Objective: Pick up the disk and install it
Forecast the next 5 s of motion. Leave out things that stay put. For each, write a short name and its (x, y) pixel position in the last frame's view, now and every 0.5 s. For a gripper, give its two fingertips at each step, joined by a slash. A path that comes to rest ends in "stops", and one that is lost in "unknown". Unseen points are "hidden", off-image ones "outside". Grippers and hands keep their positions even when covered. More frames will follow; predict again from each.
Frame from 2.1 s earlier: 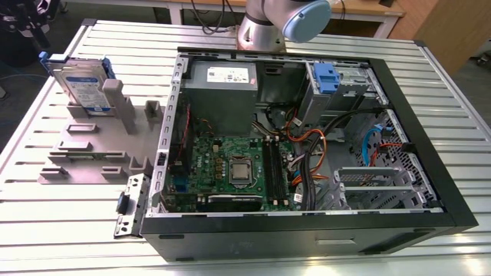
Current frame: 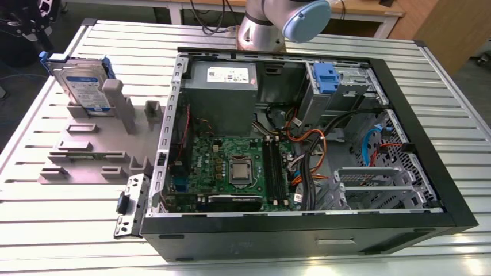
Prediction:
gripper: (48, 48)/(48, 48) (48, 49)/(48, 49) (50, 48)/(49, 48) (52, 47)/(51, 47) (52, 48)/(52, 48) (53, 49)/(53, 49) (53, 49)/(53, 49) (53, 49)/(53, 49) (55, 47)/(52, 50) (58, 46)/(48, 55) (59, 47)/(46, 59)

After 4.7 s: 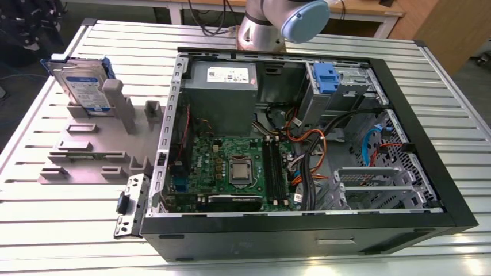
gripper: (58, 46)/(47, 57) (59, 47)/(47, 60) (59, 47)/(48, 60) (60, 45)/(47, 60) (59, 46)/(49, 61) (59, 47)/(49, 62) (59, 47)/(49, 62) (59, 47)/(49, 62) (60, 48)/(50, 63) (61, 51)/(52, 66) (63, 52)/(53, 67)

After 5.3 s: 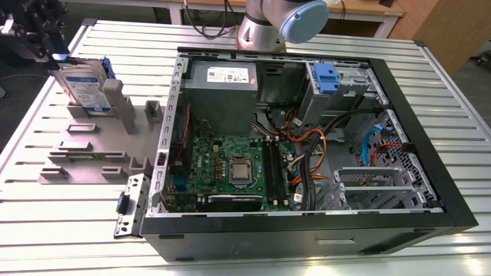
gripper: (64, 53)/(54, 68) (66, 57)/(56, 72) (68, 61)/(58, 76) (69, 65)/(61, 77) stops

